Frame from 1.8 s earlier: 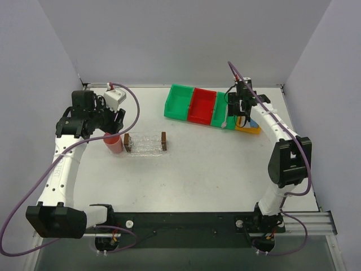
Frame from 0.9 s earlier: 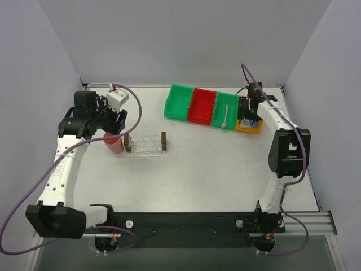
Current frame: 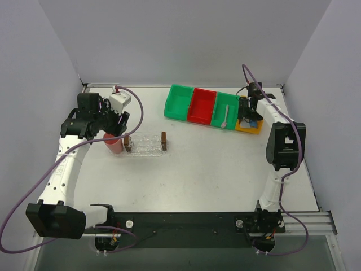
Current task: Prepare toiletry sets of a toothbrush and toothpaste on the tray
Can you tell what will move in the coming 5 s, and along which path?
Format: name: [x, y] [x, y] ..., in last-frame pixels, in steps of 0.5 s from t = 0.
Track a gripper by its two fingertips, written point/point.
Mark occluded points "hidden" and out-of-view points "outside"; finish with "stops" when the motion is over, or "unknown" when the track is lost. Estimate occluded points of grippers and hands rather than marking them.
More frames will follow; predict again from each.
white toothpaste tube with orange cap: [246, 115] [246, 115] [246, 115] [247, 111] [235, 111] [218, 114] [203, 117] [202, 118] [201, 118] [201, 118] hidden
robot's left gripper: [116, 121]/[127, 129] [116, 121]/[127, 129] [117, 121]/[128, 129] [118, 119]/[129, 127] [136, 108]/[146, 118] [174, 116]/[179, 131] [199, 119]/[200, 135] [202, 113]/[203, 129] [202, 115]/[202, 131] [203, 124]/[203, 127] [188, 137]/[188, 137]
robot's right gripper: [241, 120]/[251, 120] [241, 121]/[248, 121] [242, 121]/[247, 121] [244, 114]/[249, 115] [242, 115]/[247, 115] [218, 121]/[222, 121] [208, 124]/[210, 124] [206, 127]/[208, 127] [204, 128]/[206, 128] [204, 128]/[205, 128] [217, 114]/[221, 115]

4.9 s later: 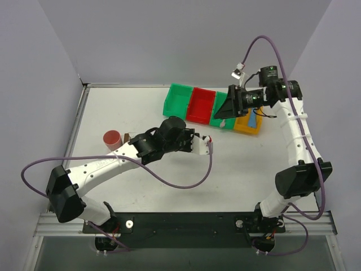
white toothpaste tube with orange cap: hidden hidden [152, 116] [153, 118] [152, 119] [152, 121] [153, 123] stops
robot's left gripper: [192, 136]/[192, 136] [158, 115]/[158, 115] [155, 113]/[155, 113] [154, 115]/[155, 116] [152, 117]/[153, 117] [152, 119]/[153, 119] [154, 121]/[154, 121] stops
robot's right gripper: [214, 118]/[218, 118] [221, 111]/[225, 111] [220, 114]/[224, 115] [219, 115]/[223, 116] [219, 116]/[223, 117] stops

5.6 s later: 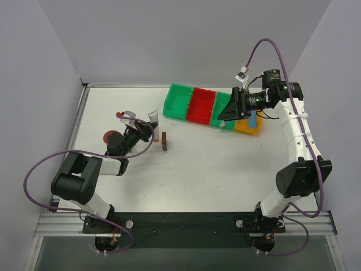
white toothpaste tube with orange cap: [155, 125] [155, 125] [154, 125] [153, 123] [160, 122] [164, 125] [164, 123] [164, 122] [164, 122] [168, 123] [173, 128]
robot's left gripper: [156, 123]/[156, 123] [155, 123]/[156, 123] [155, 123]/[155, 124] [154, 121]/[154, 121] [162, 118]/[162, 119] [167, 122]/[167, 123] [168, 121]/[168, 121] [166, 119]/[166, 119] [165, 118]/[165, 119] [156, 111]/[160, 121] [155, 94]/[160, 111]
robot's right gripper: [218, 119]/[222, 119] [218, 119]/[222, 119] [218, 116]/[221, 116] [215, 115]/[219, 115] [197, 116]/[201, 110] [176, 128]/[179, 120] [169, 132]/[172, 124] [166, 132]/[169, 124] [162, 132]/[163, 130] [167, 135]/[168, 133] [173, 139]/[174, 137]

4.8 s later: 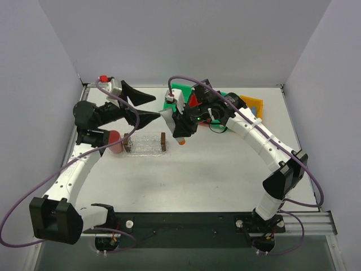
white toothpaste tube with orange cap: [174, 125] [173, 131] [173, 130] [173, 130] [167, 128] [160, 126] [154, 122] [151, 123] [151, 125] [152, 128] [153, 129]
robot's left gripper: [155, 98]/[160, 114] [157, 105]/[160, 120] [165, 114]/[167, 128] [172, 116]/[173, 127] [173, 120]/[173, 122] [162, 118]/[162, 119] [154, 116]/[154, 116] [152, 117]/[153, 117] [154, 122]/[154, 123] stops
robot's right gripper: [173, 136]/[174, 134] [174, 140]/[174, 138] [174, 139]/[175, 137] [174, 140]/[174, 138] [174, 139]/[175, 137] [173, 142]/[177, 131] [191, 137]/[197, 126] [202, 142]/[208, 132] stops

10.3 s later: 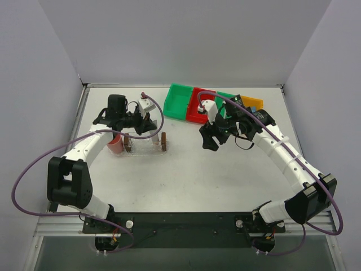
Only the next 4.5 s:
robot's left gripper: [156, 126]/[156, 127] [156, 127]/[157, 129] [155, 125]/[158, 131] [149, 115]/[158, 128] [138, 100]/[152, 112] [133, 105]/[148, 118] [134, 107]/[148, 119] [134, 108]/[148, 120] [134, 110]/[149, 122] [135, 111]/[149, 123]
robot's right gripper: [204, 146]/[210, 136] [204, 146]/[210, 136] [204, 146]/[210, 136] [208, 139]/[216, 130] [237, 115]/[250, 112] [243, 115]/[255, 114] [243, 118]/[254, 117] [245, 121]/[255, 120] [246, 122]/[253, 121] [248, 123]/[252, 123]

